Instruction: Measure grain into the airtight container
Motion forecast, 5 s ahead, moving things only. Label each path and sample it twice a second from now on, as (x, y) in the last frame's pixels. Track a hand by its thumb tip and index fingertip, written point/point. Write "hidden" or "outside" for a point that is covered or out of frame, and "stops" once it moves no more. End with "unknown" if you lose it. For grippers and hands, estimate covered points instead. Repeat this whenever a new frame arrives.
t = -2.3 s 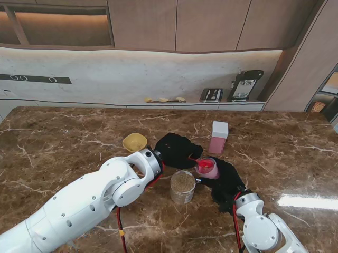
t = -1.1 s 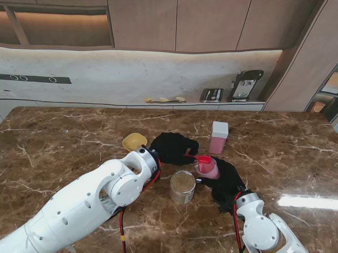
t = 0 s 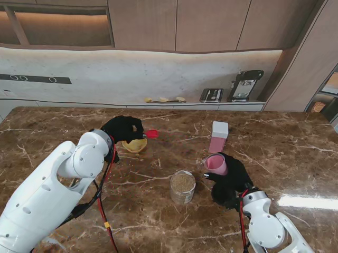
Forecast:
red scoop: (143, 134) (123, 139) (124, 142) (127, 141) (129, 140) (129, 141) (130, 141) (130, 141) (129, 144) stops
pink measuring cup: (217, 165) (218, 165) (219, 166) (219, 167) (219, 167) (219, 167) (219, 167) (218, 167) (218, 167) (220, 164) (227, 159)
left hand: (145, 136)/(140, 133) (127, 139)/(123, 137) (127, 143)/(124, 140) (130, 141)/(127, 139) (132, 141)/(129, 138) (133, 140)/(129, 138) (133, 139)/(129, 136) (130, 136)/(126, 133) (129, 133)/(124, 128) (135, 131)/(131, 125) (145, 144)/(141, 136)
right hand: (204, 176)/(216, 153) (206, 175)/(218, 153) (207, 177)/(219, 155) (207, 178)/(219, 155) (207, 178)/(219, 155) (207, 178)/(219, 155) (207, 178)/(219, 155) (207, 178)/(218, 155) (206, 178)/(218, 155) (207, 174)/(220, 152) (214, 167)/(227, 147)

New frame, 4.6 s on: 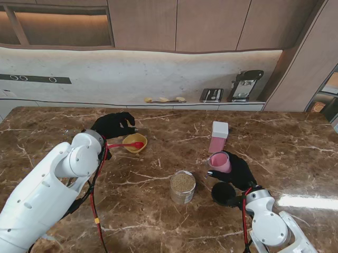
pink measuring cup: (220, 163) (229, 158) (235, 159) (238, 160) (238, 160) (238, 160) (239, 160) (241, 161) (244, 162) stops
left hand: (137, 130)/(133, 124) (147, 148)/(144, 139) (152, 157)/(148, 148) (155, 164)/(151, 154) (156, 167)/(153, 157) (156, 168)/(154, 159) (156, 168)/(154, 159) (156, 168)/(154, 158) (156, 169)/(154, 158) (157, 169)/(156, 155) (157, 170)/(156, 148)
right hand: (208, 173)/(221, 151) (215, 165)/(229, 146) (223, 162)/(235, 147) (227, 161)/(238, 147) (227, 162)/(238, 147) (228, 163)/(236, 147) (228, 164)/(233, 149) (232, 167)/(238, 148) (236, 171)/(246, 147) (244, 161)/(252, 131) (239, 144)/(243, 115)

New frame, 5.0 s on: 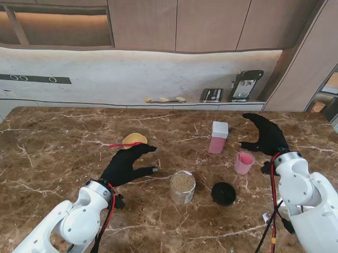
pink square jar: (218, 142) (218, 142) (218, 142) (216, 143) (211, 137) (194, 129) (174, 144) (169, 152) (168, 155) stops
white square lid: (220, 130) (220, 130) (220, 130) (218, 131) (213, 124) (200, 114) (181, 127) (170, 135) (167, 138) stops
left hand: (157, 170)/(156, 148) (157, 172)/(155, 145) (156, 173)/(154, 146) (154, 174)/(152, 146) (154, 175)/(150, 148) (159, 174)/(156, 140) (169, 169)/(162, 132) (173, 165)/(164, 136) (174, 166)/(163, 139) (174, 164)/(164, 139) (173, 162)/(164, 139)
right hand: (239, 144)/(243, 115) (223, 139)/(223, 110) (217, 142)/(214, 116) (213, 144)/(209, 123) (208, 139)/(207, 115) (195, 132)/(193, 105) (177, 147)/(171, 117) (167, 155)/(161, 125) (165, 157)/(158, 128) stops

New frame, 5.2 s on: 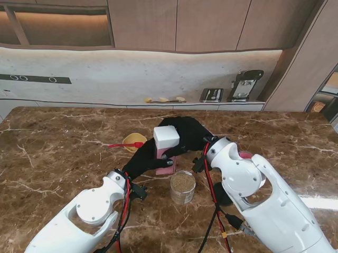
pink square jar: (166, 157) (165, 157) (164, 158) (162, 158) (160, 158) (160, 158) (161, 158) (161, 158) (160, 156) (160, 154) (157, 154)
white square lid: (166, 137) (167, 137) (167, 139) (167, 142) (165, 141) (164, 141) (164, 141) (164, 141) (168, 136) (186, 124) (202, 136)
left hand: (173, 162)/(164, 139) (175, 165)/(164, 141) (176, 167)/(165, 142) (175, 169)/(165, 143) (173, 169)/(164, 143) (172, 169)/(164, 143) (173, 170)/(164, 144) (173, 170)/(165, 144) (173, 169)/(166, 143) (171, 169)/(166, 143) (168, 171)/(163, 144)
right hand: (163, 157)/(158, 127) (163, 157)/(158, 127) (166, 157)/(158, 129) (171, 156)/(156, 129) (169, 155)/(149, 126) (166, 156)/(149, 126) (163, 158)/(153, 128) (162, 158)/(155, 131) (170, 151)/(152, 129) (186, 140)/(172, 117) (201, 148)/(191, 129)

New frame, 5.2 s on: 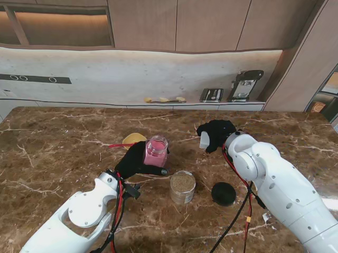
white square lid: (209, 141) (208, 150) (209, 153) (207, 157) stops
right hand: (207, 151)/(199, 133) (206, 160)/(198, 143) (208, 162)/(200, 147) (206, 167)/(200, 150) (205, 166)/(202, 147) (213, 144)/(213, 120) (230, 144)/(239, 113) (241, 161)/(258, 129) (242, 169)/(256, 141) (242, 173)/(251, 148) (238, 170)/(242, 148)

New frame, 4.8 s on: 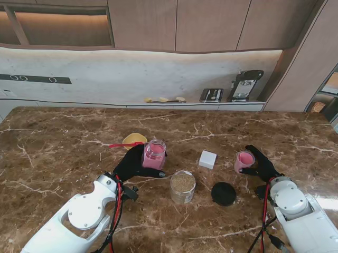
pink measuring cup: (244, 162) (244, 161) (244, 159) (243, 158) (243, 157) (244, 157) (245, 157) (245, 156) (241, 154) (236, 150) (234, 150)
right hand: (240, 170)/(246, 147) (236, 169)/(237, 149) (234, 164)/(235, 150) (234, 164)/(237, 149) (235, 166)/(241, 146) (235, 164)/(244, 146) (239, 165)/(249, 146) (235, 167)/(252, 145) (230, 158)/(245, 142) (234, 160)/(243, 144) (229, 162)/(242, 143)

